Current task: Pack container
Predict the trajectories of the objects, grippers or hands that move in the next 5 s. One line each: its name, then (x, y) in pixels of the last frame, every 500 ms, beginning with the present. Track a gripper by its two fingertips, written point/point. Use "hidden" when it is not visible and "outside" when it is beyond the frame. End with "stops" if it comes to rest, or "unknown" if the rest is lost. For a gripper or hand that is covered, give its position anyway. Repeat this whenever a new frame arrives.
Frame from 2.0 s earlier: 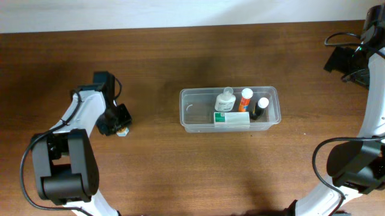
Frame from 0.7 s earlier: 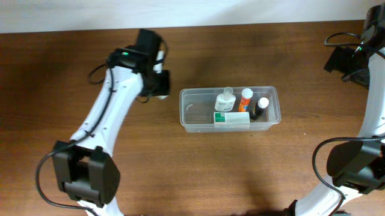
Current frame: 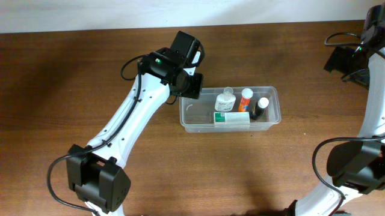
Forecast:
small jar with gold lid: hidden (196, 101) (199, 110) (199, 113) stops
robot's left gripper: (186, 88)/(198, 90) (193, 99)/(205, 102) (195, 106)/(206, 109) (196, 106)/(207, 109) (196, 109)/(207, 112) (195, 110)/(207, 113) (195, 98)/(213, 103) (171, 78)/(201, 87) (128, 72)/(161, 74) (98, 103)/(134, 101) (100, 108)/(135, 106)

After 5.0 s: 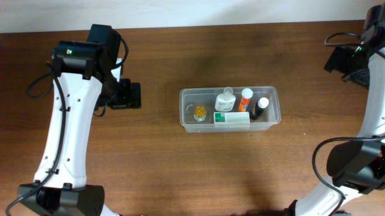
robot's left gripper: (100, 108)/(135, 106) (105, 79)/(139, 83) (122, 95)/(151, 110) (117, 117)/(148, 129) (112, 127)/(144, 136) (113, 133)/(143, 143) stops
robot's right gripper: (332, 71)/(364, 85) (332, 71)/(364, 85) (332, 71)/(364, 85) (332, 71)/(364, 85) (332, 71)/(364, 85) (332, 71)/(364, 85) (332, 71)/(364, 85) (332, 71)/(364, 85) (332, 71)/(364, 85) (332, 70)/(364, 85) (312, 48)/(344, 60)

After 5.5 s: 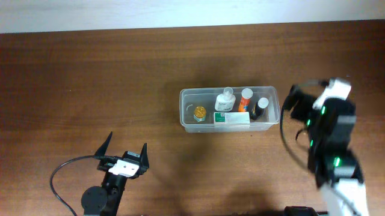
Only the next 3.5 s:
robot's right gripper: (292, 90)/(323, 100) (280, 127)/(309, 133) (280, 129)/(309, 134) (280, 129)/(310, 133) (277, 130)/(307, 133) stops

